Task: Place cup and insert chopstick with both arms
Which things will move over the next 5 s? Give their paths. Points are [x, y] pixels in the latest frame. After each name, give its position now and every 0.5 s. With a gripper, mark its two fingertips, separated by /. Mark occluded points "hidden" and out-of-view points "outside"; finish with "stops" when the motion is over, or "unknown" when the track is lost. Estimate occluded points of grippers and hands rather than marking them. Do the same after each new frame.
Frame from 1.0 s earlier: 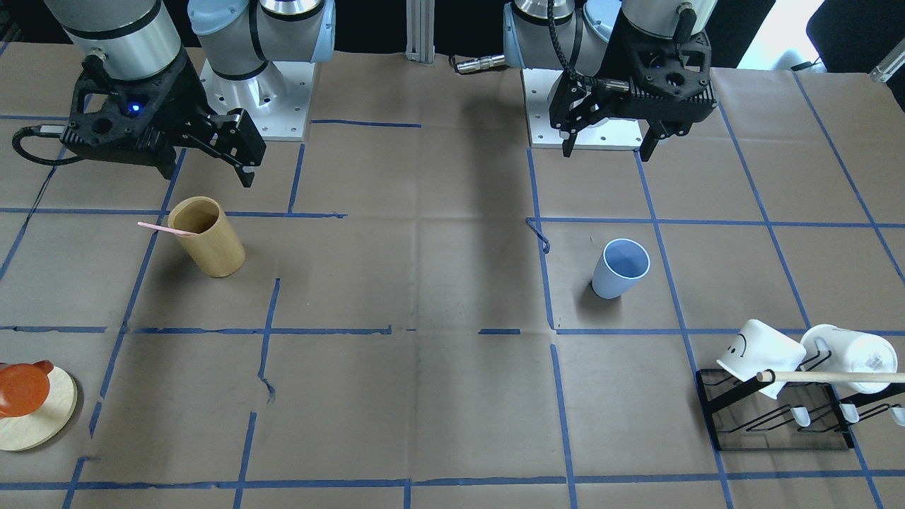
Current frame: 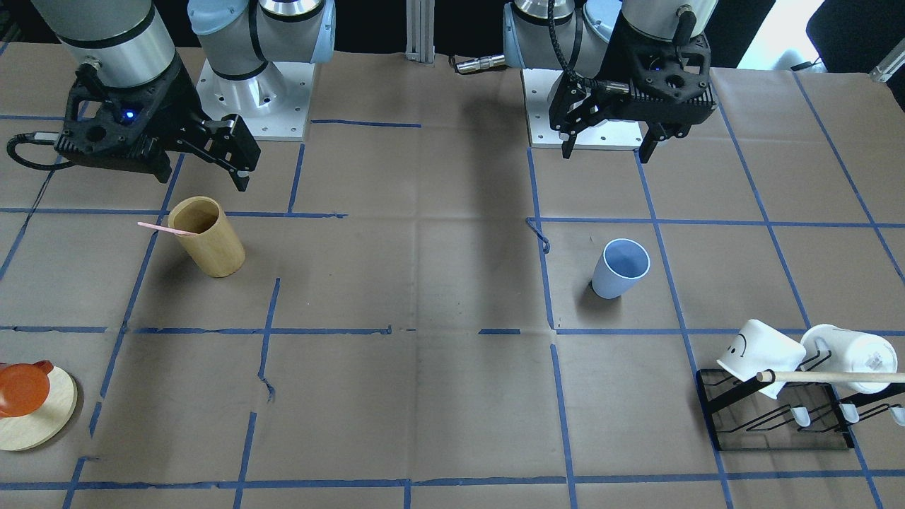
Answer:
light blue cup: [619, 269] [619, 269] [619, 269] [618, 270] [602, 273] [560, 281] [518, 288] [451, 304] [425, 311] [421, 312] [416, 313]
pink chopstick: [170, 229] [170, 229] [170, 229] [170, 229] [170, 229] [170, 229] [170, 229] [161, 217] [170, 213] [187, 213] [205, 212]
robot's left gripper: [638, 160]/[569, 156] [653, 180]/[586, 175] [652, 240]/[596, 236] [620, 264]/[573, 259] [600, 267]/[580, 265] [587, 268]/[584, 268] [502, 280]/[499, 280] [413, 302]/[410, 302] [399, 306]/[387, 308] [431, 286]/[381, 291] [521, 222]/[456, 221]
robot's right gripper: [242, 186]/[170, 177] [185, 192]/[114, 187] [167, 221]/[104, 215] [189, 242]/[131, 235] [187, 236]/[130, 228] [180, 234]/[141, 229] [161, 232]/[156, 231] [129, 210]/[125, 210] [109, 166]/[104, 166] [126, 169]/[121, 169] [164, 192]/[159, 191]

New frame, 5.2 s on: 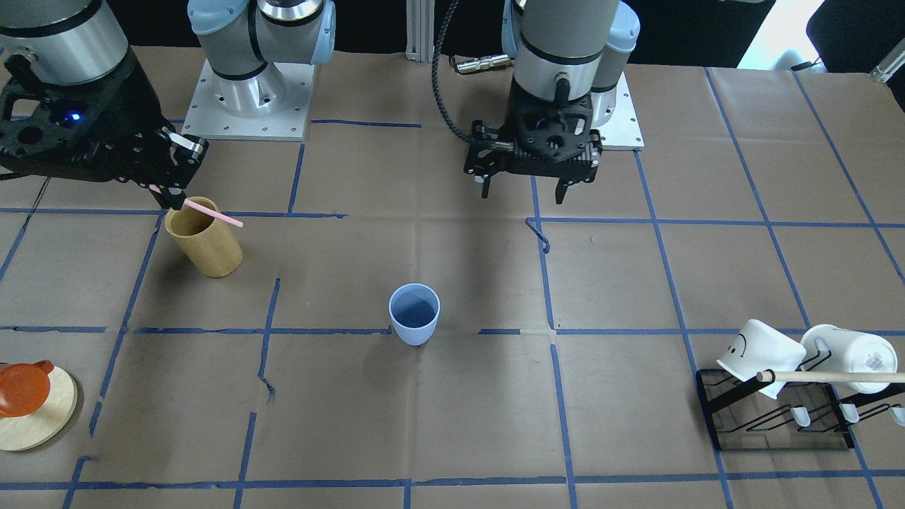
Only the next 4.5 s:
pink chopstick: [211, 212] [276, 245] hidden hidden hidden hidden hidden hidden [412, 325] [412, 325]
robot's left gripper: [555, 199]/[488, 195] [626, 155]/[557, 149] [633, 151]/[565, 147] stops
robot's right gripper: [179, 202]/[174, 202] [257, 240]/[252, 239] [365, 274]/[360, 273] [397, 304]/[393, 303] [405, 315]/[401, 314] [412, 323]/[408, 322] [421, 322]/[398, 318] [411, 313]/[346, 302] [309, 245]/[237, 238] [259, 199]/[190, 190]

